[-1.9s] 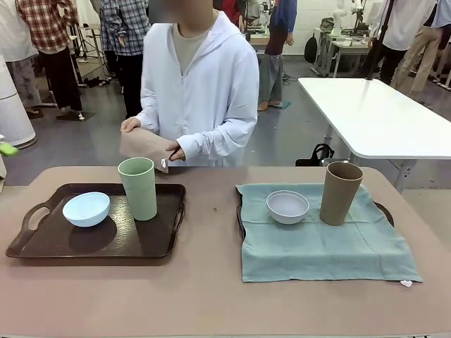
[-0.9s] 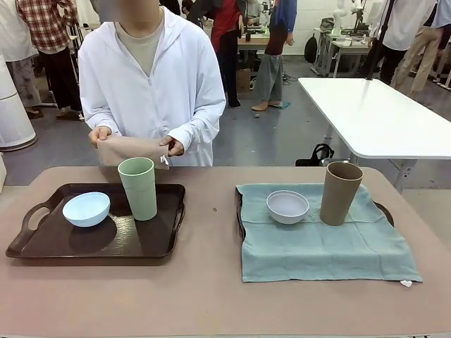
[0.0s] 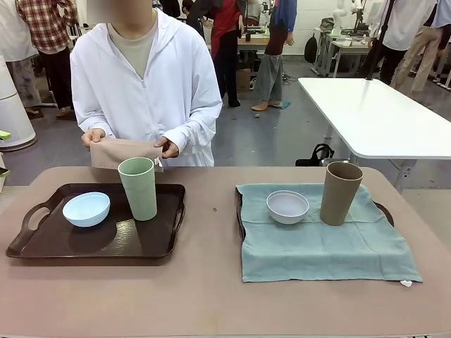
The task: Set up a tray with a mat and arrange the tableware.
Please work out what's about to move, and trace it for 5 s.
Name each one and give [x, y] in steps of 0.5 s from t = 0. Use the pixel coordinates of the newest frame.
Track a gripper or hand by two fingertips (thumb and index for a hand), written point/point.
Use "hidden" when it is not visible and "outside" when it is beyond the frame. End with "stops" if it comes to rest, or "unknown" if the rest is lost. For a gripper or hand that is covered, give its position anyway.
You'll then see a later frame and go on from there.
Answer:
beige cloth mat: [126, 155] [134, 148] [142, 141] [145, 136] [153, 140] [155, 141] [155, 142] [154, 140] [150, 142] [147, 143] [146, 145]
hand on the left: [95, 141]/[88, 144] [105, 135]/[98, 138] [115, 130]/[108, 132] [121, 137]/[115, 140] [132, 140]/[131, 145] [140, 124]/[138, 131] [146, 108]/[140, 116] [141, 111]/[135, 117] [138, 113]/[132, 119] [138, 115]/[130, 121] [141, 116]/[132, 122]
hand on the right: [154, 145]/[161, 152] [161, 137]/[167, 144] [168, 128]/[173, 136] [161, 112]/[165, 122] [153, 107]/[158, 117] [151, 109]/[154, 117] [148, 112]/[149, 118] [145, 113]/[144, 118] [144, 110]/[141, 119] [144, 110]/[140, 121] [147, 113]/[141, 123]
robot's left gripper: [8, 140]/[7, 174] [8, 140]/[7, 173] [8, 140]/[7, 173] [29, 137]/[17, 165] [55, 143]/[28, 163] [65, 164]/[31, 175] [63, 170]/[29, 180] [68, 164]/[35, 171] [72, 173]/[39, 175] stops
robot's right gripper: outside outside outside outside [421, 158]/[421, 142] [336, 187]/[333, 190] [325, 193]/[324, 197] [304, 195]/[303, 204] [225, 194]/[220, 208] [213, 171]/[202, 187] [212, 168]/[201, 184]

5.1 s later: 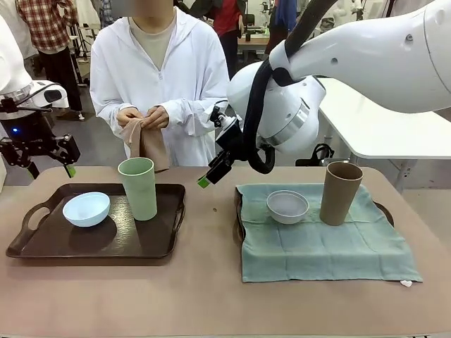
beige cloth mat: [146, 145] [146, 146] [147, 147] [148, 151] [151, 155] [142, 149] [135, 135] [138, 132] [137, 116] [140, 127] [141, 136]
hand on the left: [142, 116]/[132, 122] [142, 118]/[133, 123] [140, 119]/[133, 125] [127, 127]/[123, 133] [116, 135]/[113, 142] [103, 134]/[96, 136] [88, 107]/[79, 110] [97, 81]/[89, 86] [130, 76]/[128, 82] [136, 87]/[132, 92] [132, 102]/[127, 107]
hand on the right: [147, 113]/[142, 124] [149, 116]/[145, 125] [152, 118]/[150, 125] [166, 125]/[165, 131] [187, 127]/[187, 134] [199, 127]/[196, 134] [197, 131]/[196, 139] [186, 149]/[183, 157] [164, 120]/[163, 127] [143, 101]/[146, 107] [146, 100]/[148, 107]
robot's left gripper: [70, 175]/[38, 177] [71, 180]/[40, 180] [72, 189]/[43, 187] [73, 189]/[44, 188] [70, 191]/[42, 191] [66, 191]/[37, 192] [65, 192]/[37, 193] [67, 195]/[39, 196] [69, 198]/[41, 199] [72, 200]/[44, 201] [75, 208]/[57, 209]
robot's right gripper: [212, 168]/[201, 184] [195, 166]/[189, 184] [189, 167]/[185, 183] [187, 167]/[183, 182] [179, 180]/[176, 194] [168, 179]/[163, 193] [160, 186]/[156, 200] [156, 190]/[152, 204] [150, 192]/[145, 207] [143, 195]/[138, 210] [136, 200]/[134, 207]

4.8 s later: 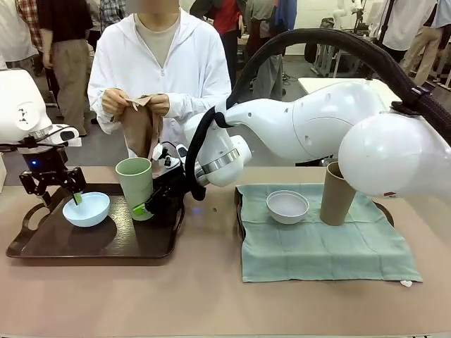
light blue bowl: [86, 209] [85, 209] [85, 207] [81, 194] [73, 176] [64, 162] [56, 147] [52, 141] stops
green cup: [137, 188] [136, 187] [137, 186] [135, 176] [130, 159] [127, 142] [123, 124] [122, 117] stops
beige cloth mat: [142, 134] [140, 137] [142, 139] [140, 137] [134, 137] [129, 145] [125, 153] [111, 175] [96, 202] [98, 214] [100, 226]
hand on the left: [130, 102]/[125, 106] [136, 102]/[130, 109] [138, 103]/[133, 111] [122, 100]/[116, 106] [98, 99]/[91, 104] [75, 107]/[69, 113] [52, 115]/[47, 122] [31, 152]/[24, 158] [19, 196]/[8, 200] [38, 188]/[28, 191] [57, 180]/[48, 182]
hand on the right: [146, 100]/[147, 106] [146, 100]/[148, 109] [145, 104]/[147, 112] [156, 103]/[156, 111] [172, 105]/[170, 112] [178, 116]/[176, 124] [184, 127]/[182, 135] [182, 159]/[179, 167] [176, 194]/[174, 201] [178, 187]/[179, 193] [180, 180]/[185, 184]
robot's left gripper: [76, 203]/[49, 204] [71, 211]/[64, 211] [69, 209]/[65, 209] [65, 207]/[64, 208] [45, 161]/[43, 161] [31, 147]/[30, 147] stops
robot's right gripper: [141, 195]/[136, 210] [139, 196]/[135, 208] [136, 202]/[135, 204] [141, 193]/[137, 205] [134, 158]/[129, 172] [135, 135]/[128, 151] stops

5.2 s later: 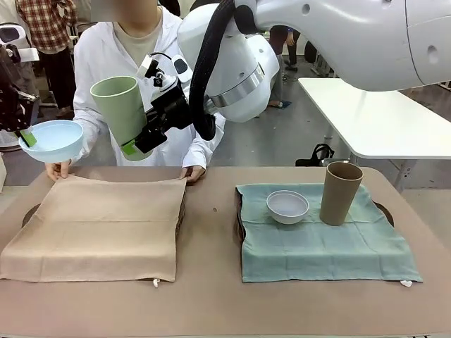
light blue bowl: [52, 141] [52, 141] [51, 144] [59, 173] [70, 184] [72, 190] [79, 197] [87, 201] [93, 201] [96, 202] [96, 203]
green cup: [122, 117] [122, 117] [125, 118] [144, 142] [144, 163] [148, 169] [148, 177] [147, 183] [146, 185] stops
hand on the left: [65, 177]/[56, 178] [76, 163]/[70, 162] outside outside outside outside outside outside outside outside outside
hand on the right: [181, 177]/[187, 181] [199, 162]/[202, 165] outside outside outside outside outside outside outside outside outside
robot's left gripper: [31, 145]/[30, 145] [31, 145]/[30, 145] [32, 147]/[30, 148] [41, 177]/[40, 177] [52, 189]/[50, 189] [52, 191]/[51, 191] [61, 204]/[60, 205] [72, 202]/[70, 202] [77, 204]/[76, 204] [80, 206]/[78, 207] [91, 202]/[64, 207]
robot's right gripper: [134, 134]/[126, 150] [134, 134]/[126, 150] [135, 136]/[128, 151] [145, 159]/[140, 172] [146, 176]/[140, 188] [147, 178]/[142, 191] [151, 190]/[146, 202] [148, 194]/[143, 206] [148, 196]/[143, 208] [148, 196]/[144, 208] [150, 195]/[146, 211]

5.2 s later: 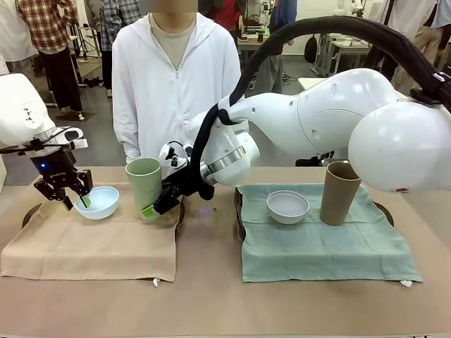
robot's left gripper: [86, 206]/[71, 209] [87, 195]/[58, 200] [81, 180]/[50, 181] [94, 172]/[61, 169] [108, 160]/[73, 159] [108, 161]/[74, 159] [108, 161]/[74, 159] [108, 161]/[73, 159] [95, 169]/[61, 172] [66, 171]/[33, 175] [68, 155]/[42, 167]
robot's right gripper: [151, 196]/[146, 211] [166, 193]/[157, 206] [195, 182]/[174, 189] [224, 168]/[193, 170] [241, 179]/[201, 179] [241, 176]/[202, 176] [241, 176]/[202, 177] [245, 174]/[206, 174] [323, 164]/[280, 156] [386, 165]/[343, 151] [387, 162]/[349, 141]

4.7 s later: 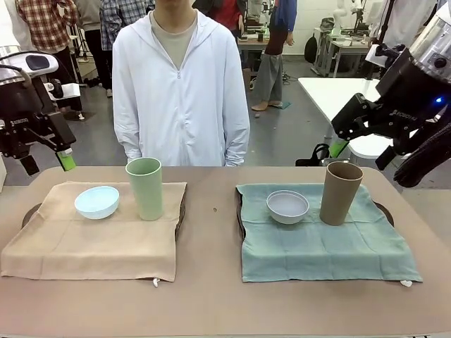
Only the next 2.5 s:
robot's left gripper: [67, 171]/[35, 175] [61, 145]/[42, 163] [24, 132]/[19, 161] outside outside outside
robot's right gripper: [378, 166]/[334, 154] [401, 161]/[373, 131] outside/[448, 125] outside outside outside

